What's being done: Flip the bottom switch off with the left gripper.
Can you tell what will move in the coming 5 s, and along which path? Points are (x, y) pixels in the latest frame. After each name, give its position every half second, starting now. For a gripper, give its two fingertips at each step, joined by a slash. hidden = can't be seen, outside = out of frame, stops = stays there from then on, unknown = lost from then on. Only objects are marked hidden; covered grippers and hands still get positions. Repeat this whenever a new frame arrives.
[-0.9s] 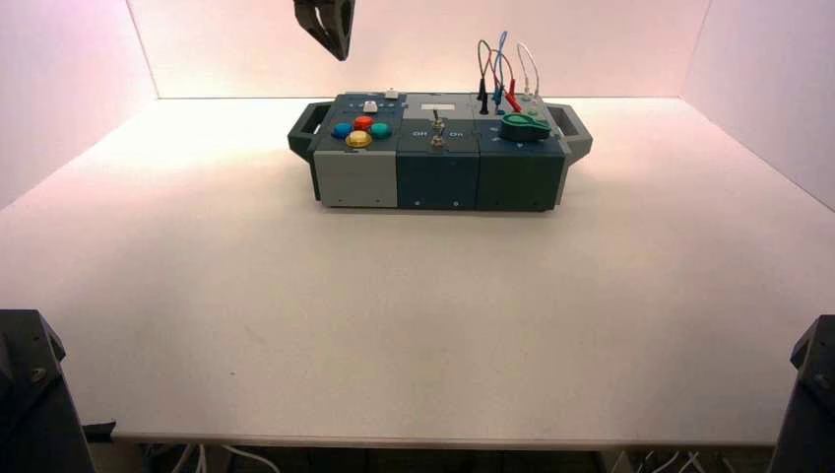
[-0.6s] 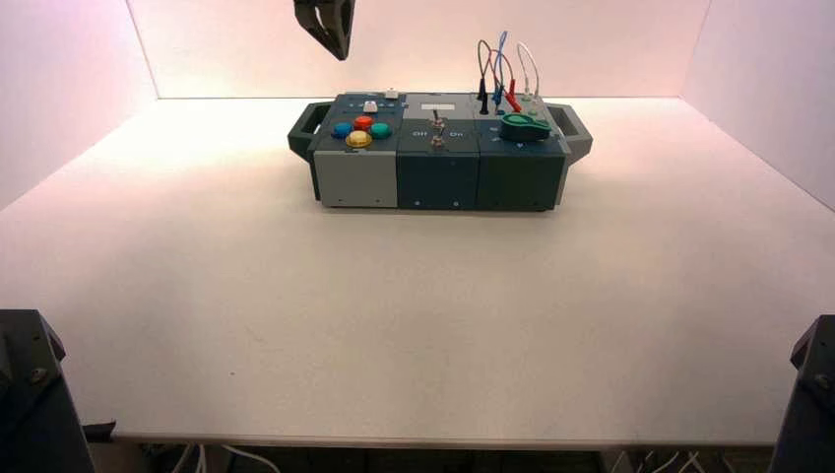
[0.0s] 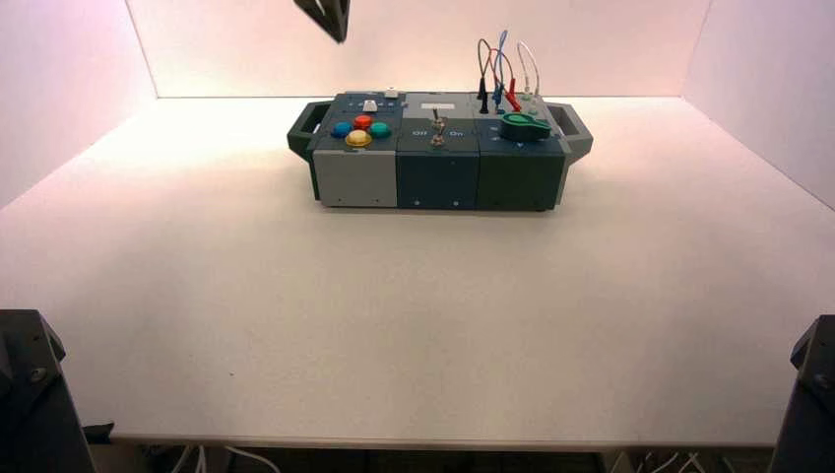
robot's left gripper: (333, 17)/(333, 17) (355, 40)/(355, 40) (401, 26)/(401, 26) (443, 82)/(443, 82) (446, 83)/(446, 83) (450, 99)/(450, 99) (451, 109)/(451, 109) (451, 120)/(451, 120) (441, 118)/(442, 118) (408, 75)/(408, 75) (407, 36)/(407, 36)
robot's right gripper: outside (619, 16)/(620, 16) (605, 61)/(605, 61) (589, 95)/(589, 95) (568, 96)/(569, 96) (557, 111)/(557, 111) (558, 112)/(558, 112) (558, 112)/(558, 112) (558, 112)/(558, 112) (560, 110)/(560, 110) (578, 69)/(579, 69)

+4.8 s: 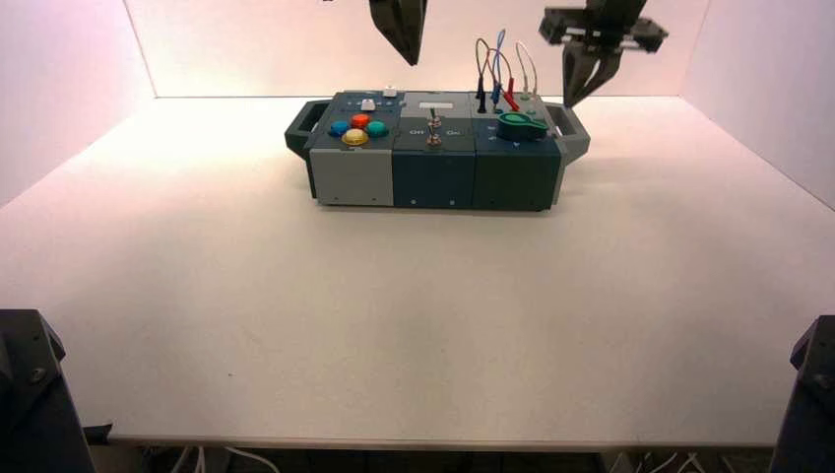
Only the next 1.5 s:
robot's left gripper: (410, 44)/(411, 43) (390, 32)/(390, 32) (363, 38)/(364, 38) (355, 51)/(355, 51)
robot's right gripper: (572, 88)/(573, 88) (588, 50)/(589, 50) (594, 25)/(594, 25) (580, 18)/(580, 18)

